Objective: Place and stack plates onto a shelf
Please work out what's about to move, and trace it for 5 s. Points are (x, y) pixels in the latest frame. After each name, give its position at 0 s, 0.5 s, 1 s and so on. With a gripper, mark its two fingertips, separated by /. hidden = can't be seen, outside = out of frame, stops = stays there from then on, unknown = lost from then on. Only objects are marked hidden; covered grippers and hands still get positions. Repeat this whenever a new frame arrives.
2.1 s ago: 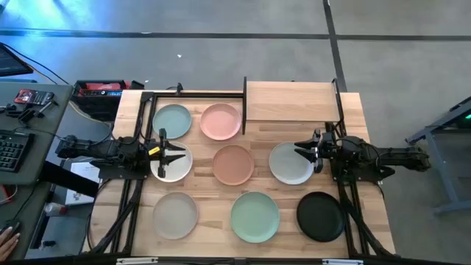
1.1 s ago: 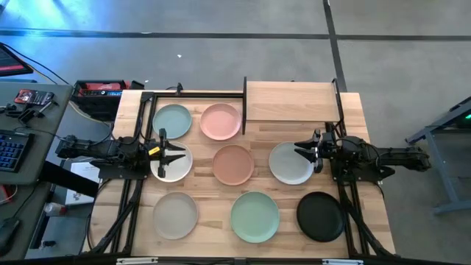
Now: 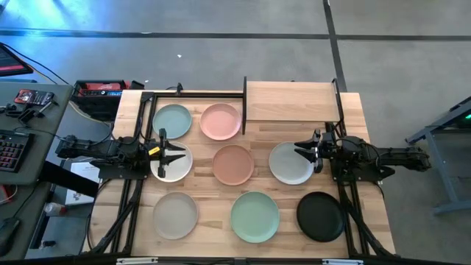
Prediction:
robot's right gripper: (294, 150)/(294, 145) (294, 150)/(294, 145) (294, 150)/(294, 145) (294, 149)/(294, 145) (298, 141)/(298, 137) (322, 126)/(322, 119) (294, 134)/(295, 129) (283, 163)/(284, 158) (281, 176)/(283, 172) (281, 181)/(284, 176) (279, 180)/(282, 173)

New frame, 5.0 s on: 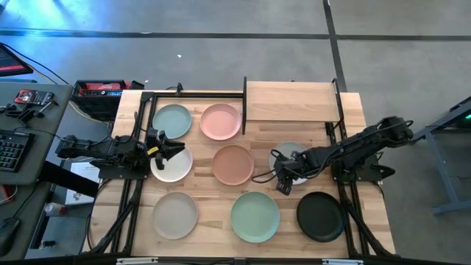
pale blue plate: (291, 163) (291, 163) (290, 163) (286, 162) (283, 156) (288, 130) (309, 103) (315, 100) stops
robot's right gripper: (279, 180)/(282, 173) (279, 182)/(282, 175) (280, 180)/(280, 180) (275, 177)/(275, 177) (269, 170)/(269, 170) (282, 139)/(282, 139) (295, 117)/(295, 117) (297, 111)/(297, 111) (296, 110)/(296, 110) (294, 112)/(298, 109) (277, 113)/(281, 110)

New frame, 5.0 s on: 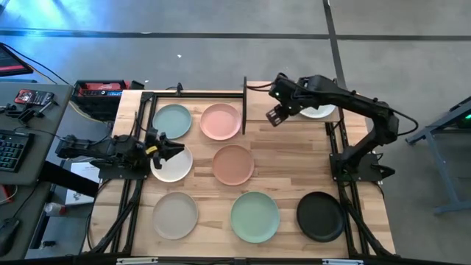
pink plate: (221, 121) (221, 121) (221, 121) (221, 121) (220, 121) (218, 121) (216, 120) (214, 121) (210, 122) (210, 133) (215, 155)
robot's left gripper: (184, 146)/(184, 149) (184, 138)/(184, 142) (203, 135)/(204, 140) (210, 133)/(209, 138) (212, 136)/(212, 140) (211, 136)/(211, 139) (211, 136)/(211, 139) (212, 141)/(212, 141) (208, 139)/(207, 139) (199, 158)/(199, 158) (199, 174)/(199, 174)
robot's right gripper: (278, 113)/(282, 110) (257, 125)/(261, 121) (249, 139)/(252, 134) (250, 139)/(253, 134) (250, 139)/(254, 134) (251, 139)/(254, 135) (251, 139)/(254, 135) (251, 139)/(254, 135) (250, 133)/(254, 130) (246, 139)/(250, 136) (240, 150)/(245, 148)

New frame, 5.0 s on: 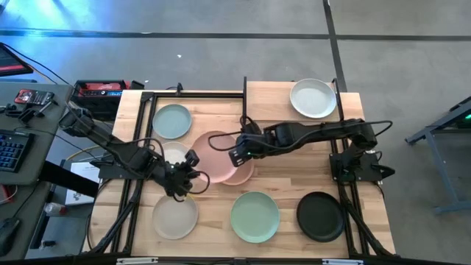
pink plate: (216, 157) (218, 157) (219, 157) (224, 156) (239, 155) (256, 146) (279, 109) (301, 92) (308, 92) (312, 93) (312, 96)
robot's left gripper: (199, 174)/(199, 174) (203, 175)/(203, 176) (204, 175)/(204, 175) (205, 175)/(204, 177) (209, 172)/(207, 177) (210, 162)/(210, 167) (211, 142)/(211, 147) (208, 121)/(209, 126) (208, 117)/(209, 122) stops
robot's right gripper: (240, 151)/(245, 149) (239, 154)/(244, 151) (242, 153)/(242, 153) (244, 154)/(244, 154) (255, 153)/(255, 153) (274, 137)/(274, 137) (303, 99)/(303, 99) (327, 96)/(327, 96) (331, 98)/(331, 98) (333, 99)/(333, 99) (335, 98)/(337, 99)

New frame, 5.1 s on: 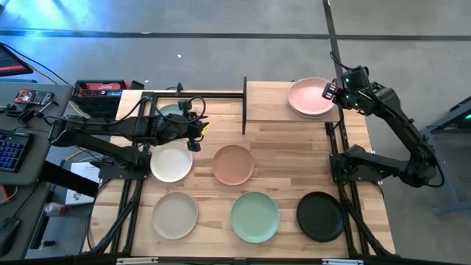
mint green plate: (255, 217) (255, 217) (255, 217) (255, 217) (255, 217) (255, 217) (255, 217) (255, 216) (258, 207) (273, 176) (298, 131)
robot's left gripper: (208, 117)/(209, 121) (208, 117)/(209, 121) (206, 120)/(208, 125) (208, 133)/(209, 137) (202, 144)/(203, 148) (201, 151)/(202, 155) (201, 153)/(202, 157) (201, 153)/(202, 157) (201, 153)/(202, 157) (202, 151)/(203, 155) (205, 144)/(206, 149)
robot's right gripper: (335, 98)/(337, 99) (327, 100)/(329, 101) (306, 118)/(308, 119) (280, 154)/(282, 154) (272, 196)/(274, 196) (274, 205)/(277, 205) (276, 207)/(278, 207) (277, 209)/(278, 209) (278, 203)/(278, 203) (285, 176)/(285, 176) (308, 136)/(308, 136)

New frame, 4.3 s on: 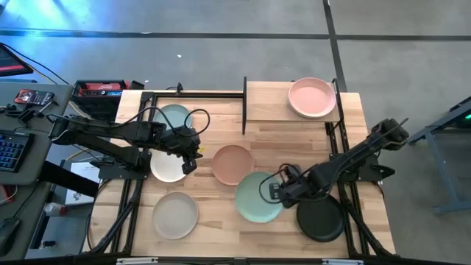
mint green plate: (261, 197) (286, 152) (312, 107) (321, 89) (318, 89) (315, 91) (314, 91) (313, 93) (310, 95) stops
robot's left gripper: (201, 152)/(203, 156) (203, 147)/(205, 152) (207, 139)/(209, 143) (211, 124)/(213, 128) (210, 123)/(212, 127) (210, 123)/(212, 127) (210, 123)/(212, 127) (210, 123)/(212, 127) (210, 123)/(212, 127) (210, 123)/(212, 127) (211, 127)/(212, 131)
robot's right gripper: (282, 192)/(282, 192) (297, 155)/(297, 155) (328, 114)/(328, 114) (344, 98)/(344, 98) (336, 103)/(336, 103) (334, 102)/(334, 102) (334, 103)/(334, 103) (331, 104)/(331, 104) (331, 104)/(332, 104) (330, 103)/(333, 105) (315, 110)/(320, 113)

